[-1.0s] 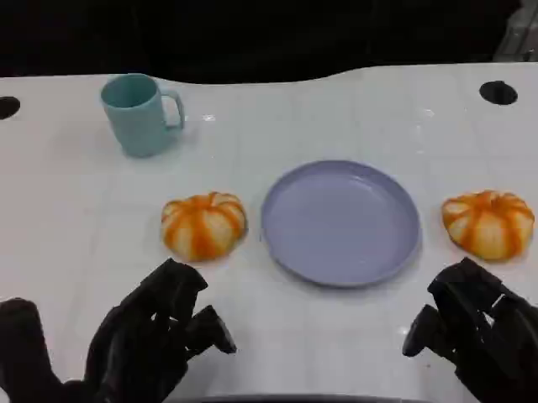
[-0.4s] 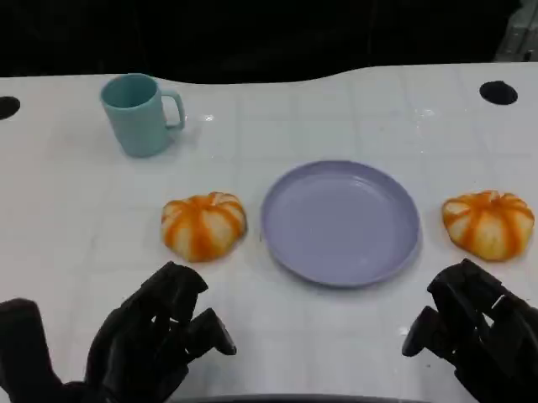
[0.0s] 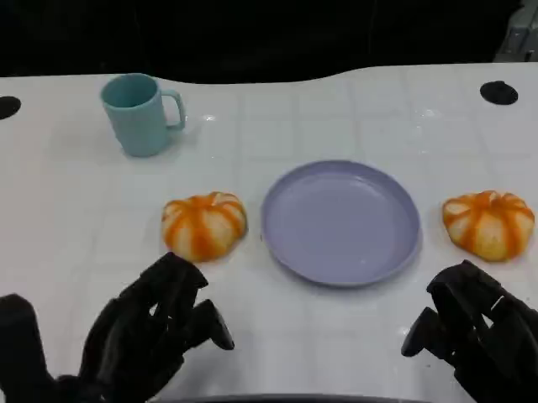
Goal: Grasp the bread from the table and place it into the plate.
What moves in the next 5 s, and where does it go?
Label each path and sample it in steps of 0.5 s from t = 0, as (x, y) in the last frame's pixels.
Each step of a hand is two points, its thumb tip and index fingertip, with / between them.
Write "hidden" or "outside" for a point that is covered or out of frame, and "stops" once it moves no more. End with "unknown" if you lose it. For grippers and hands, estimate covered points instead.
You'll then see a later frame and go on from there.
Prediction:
orange-striped bread roll: (203, 227) (203, 227) (203, 227) (203, 227) (203, 227) (203, 227) (203, 225) (199, 207) (212, 180) (257, 168) (303, 155)
left robot hand: (230, 346)/(205, 283) (238, 277)/(250, 212) (217, 268)/(244, 173) (209, 262)/(239, 178) (206, 254)/(232, 185) (204, 251)/(225, 184) (203, 248)/(227, 190) (199, 233)/(224, 189) (211, 211)/(235, 170) (250, 196)/(277, 151) (289, 181)/(319, 133)

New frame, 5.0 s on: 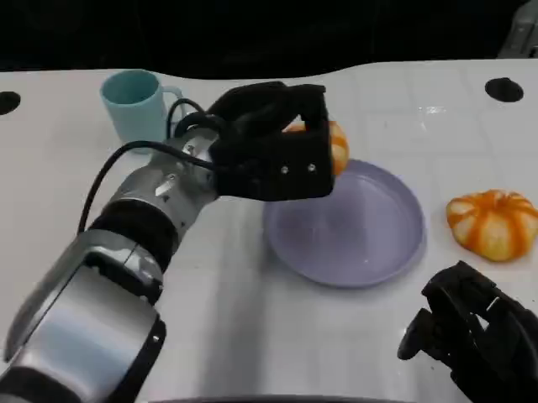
orange-striped bread roll: (303, 155) (348, 178) (334, 191) (320, 205) (319, 219) (318, 233) stops
left robot hand: (289, 181)/(319, 133) (333, 201)/(368, 156) (323, 212)/(362, 167) (313, 223)/(356, 179) (323, 199)/(350, 151) (333, 174)/(344, 122) (303, 211)/(298, 155) (262, 262)/(242, 202) (253, 329)/(221, 269) (243, 343)/(211, 283) (239, 353)/(209, 293)

